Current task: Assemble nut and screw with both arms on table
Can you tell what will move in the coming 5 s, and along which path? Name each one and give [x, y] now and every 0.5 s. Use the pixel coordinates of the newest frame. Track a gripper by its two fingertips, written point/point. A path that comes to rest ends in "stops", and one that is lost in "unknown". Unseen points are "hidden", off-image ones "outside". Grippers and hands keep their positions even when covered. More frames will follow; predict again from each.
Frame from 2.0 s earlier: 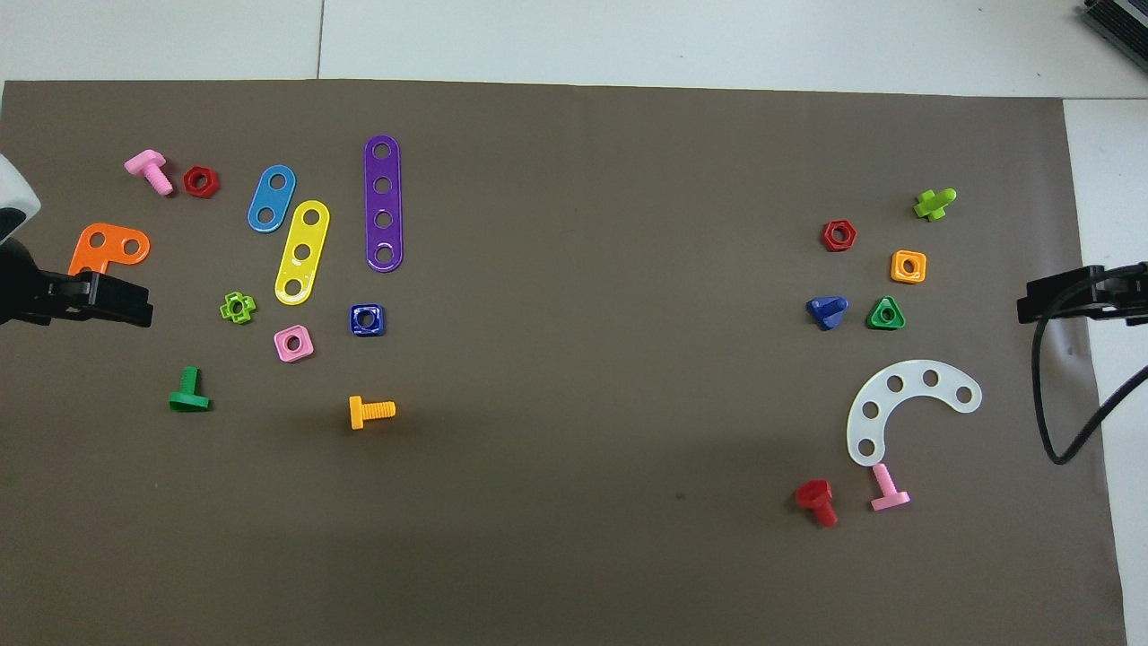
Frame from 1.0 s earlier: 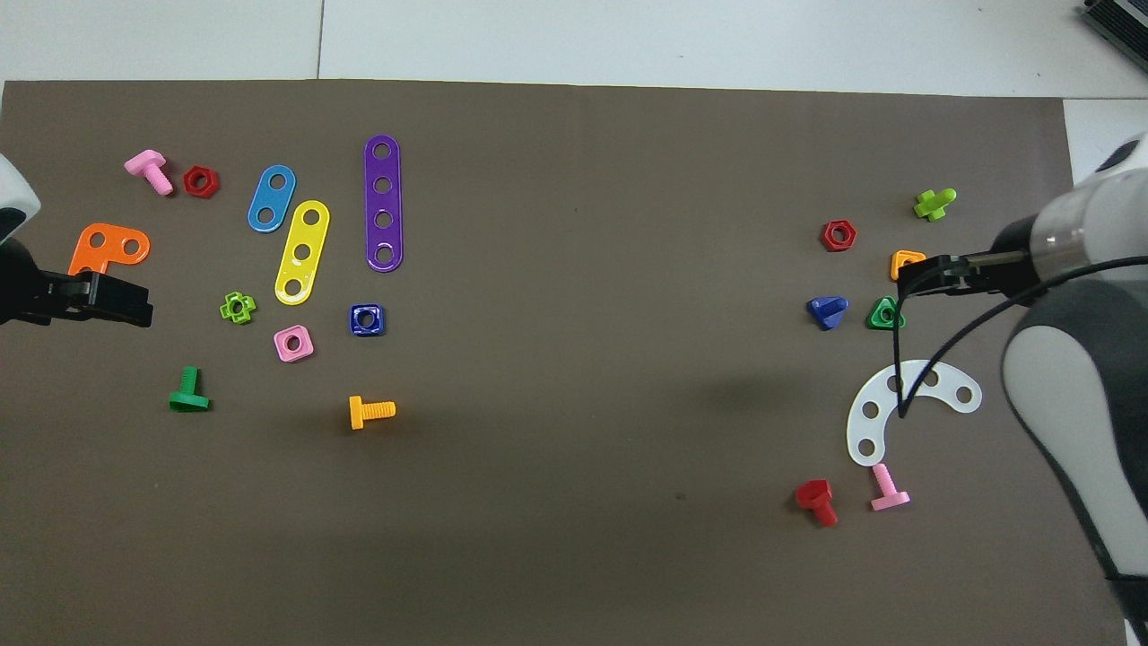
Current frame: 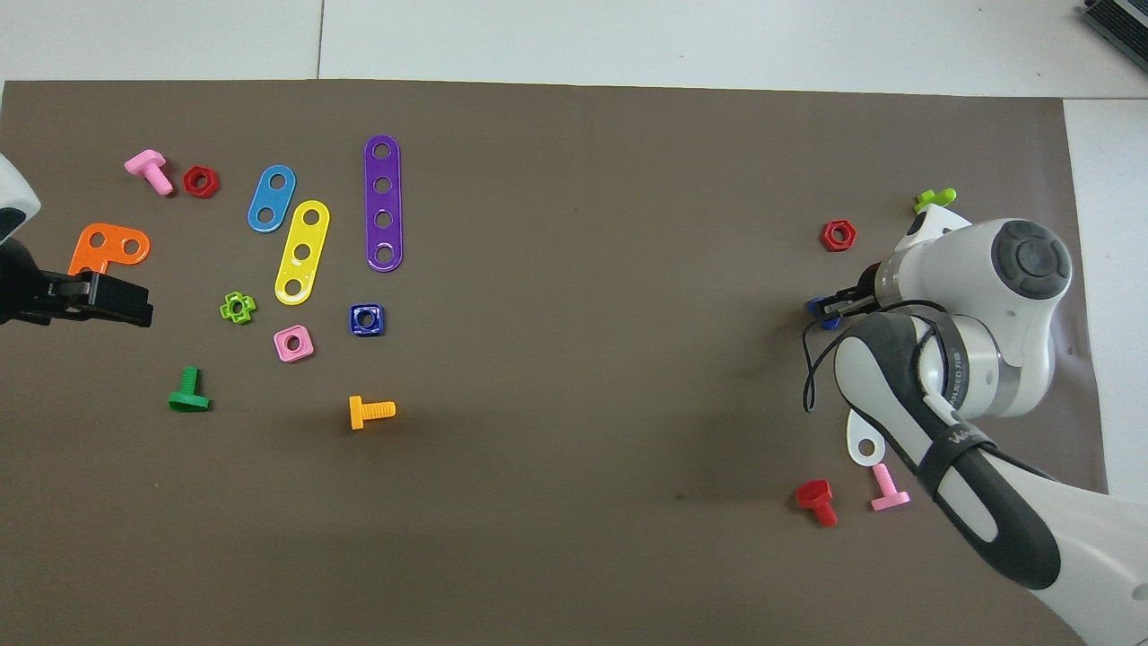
blue screw: [827, 310] [827, 310] [827, 310] [827, 299] [710, 273] hidden hidden hidden [518, 323] stops
robot's left gripper: [139, 313]/[44, 313] [140, 313]/[44, 313] [139, 313]/[44, 313] [139, 313]/[44, 313] [139, 313]/[44, 313] [139, 313]/[44, 313] [140, 313]/[44, 313] [139, 310]/[43, 310] [164, 302]/[71, 303] [295, 282]/[215, 285] [367, 294]/[303, 298]
robot's right gripper: [855, 296]/[818, 307] [847, 300]/[818, 308] [836, 303]/[824, 307] [838, 278]/[825, 280] [725, 259]/[710, 258] [577, 298]/[563, 296] [528, 320]/[515, 318] [534, 326]/[498, 319] [656, 275]/[582, 254] [866, 275]/[782, 257] [1012, 336]/[921, 324]

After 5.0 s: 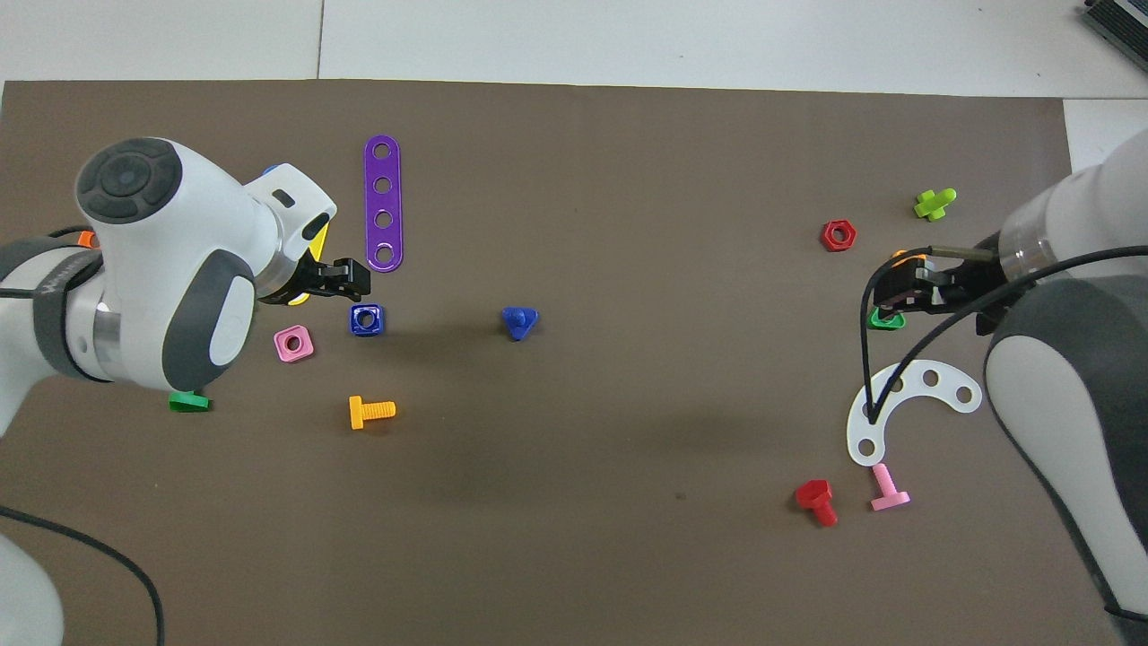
blue square nut: [366, 319] [366, 319] [366, 319] [366, 319] [373, 318] [408, 311] [465, 312] [508, 312] [520, 311] stops
robot's left gripper: [368, 294]/[306, 299] [387, 306]/[335, 310] [384, 314]/[344, 316] [382, 319]/[348, 321] [380, 319]/[350, 320] [400, 306]/[368, 308] [480, 310]/[447, 314] [530, 313]/[497, 318] stops
robot's right gripper: [1019, 337]/[928, 326] [1104, 345]/[1012, 339] [1140, 311]/[1038, 308] [1126, 312]/[1025, 309] stops

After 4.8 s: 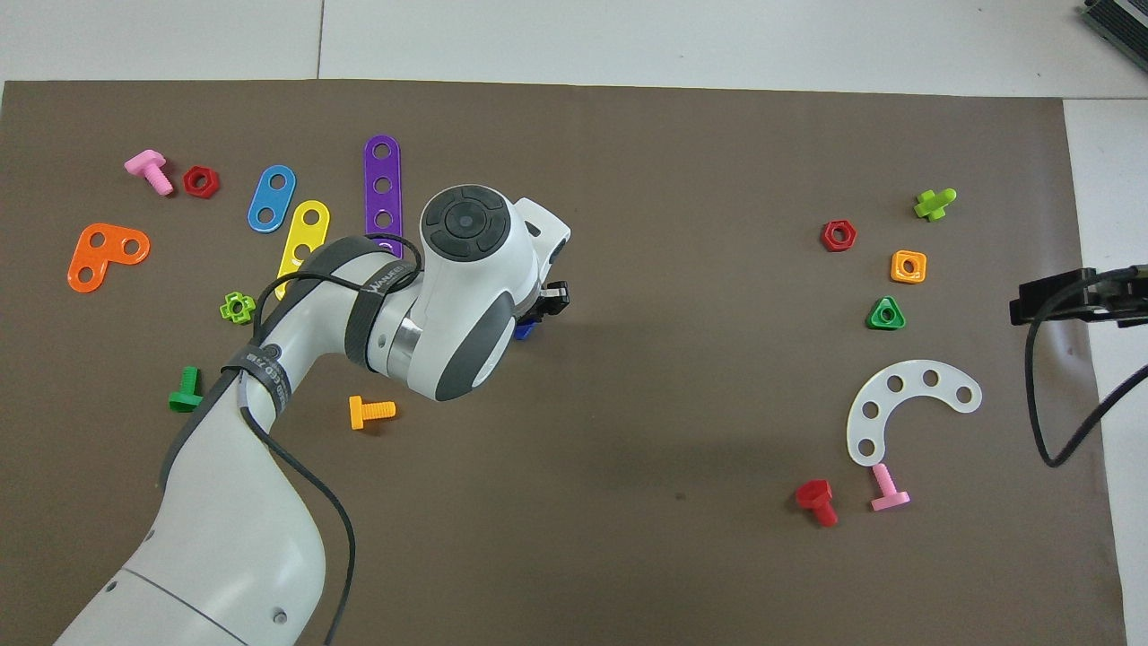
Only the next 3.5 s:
robot's left gripper: [535, 312]/[503, 318] [535, 315]/[501, 321] [547, 307]/[484, 318] [475, 255]/[408, 271] [299, 276]/[225, 280] [183, 302]/[100, 306] [119, 313]/[21, 317] [111, 314]/[10, 317]

